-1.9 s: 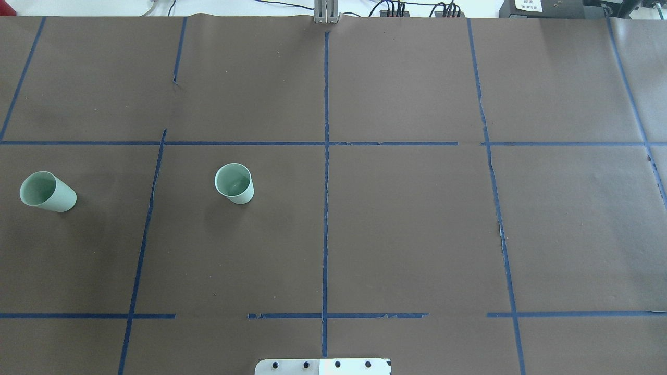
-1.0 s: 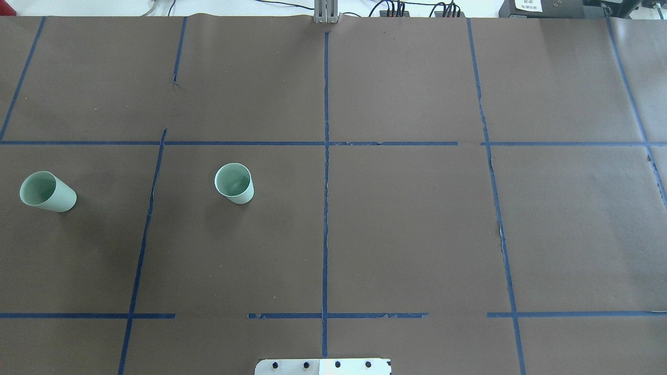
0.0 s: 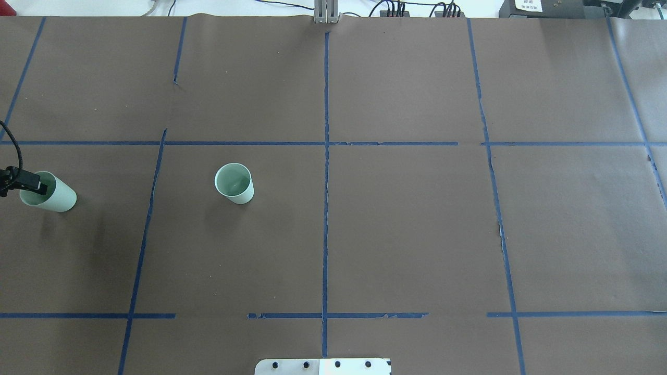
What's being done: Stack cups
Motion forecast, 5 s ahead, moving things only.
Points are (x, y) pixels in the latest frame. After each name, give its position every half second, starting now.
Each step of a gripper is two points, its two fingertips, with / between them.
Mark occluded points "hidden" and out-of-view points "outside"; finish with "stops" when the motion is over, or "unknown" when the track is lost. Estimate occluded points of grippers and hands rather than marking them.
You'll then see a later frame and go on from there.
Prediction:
mint green cup: (48, 192) (48, 192) (54, 173) (60, 153) (136, 132) (187, 145) (218, 156) (225, 164) (225, 167) (231, 177) (232, 180)
black gripper: (45, 191)/(5, 195) (39, 194)/(23, 196) (43, 177)/(30, 178) (47, 158)/(36, 159) (124, 139)/(116, 142) (174, 150)/(167, 155) (204, 161)/(198, 166) (212, 169)/(206, 173) (213, 172)/(206, 177) (221, 171)/(199, 179) outside

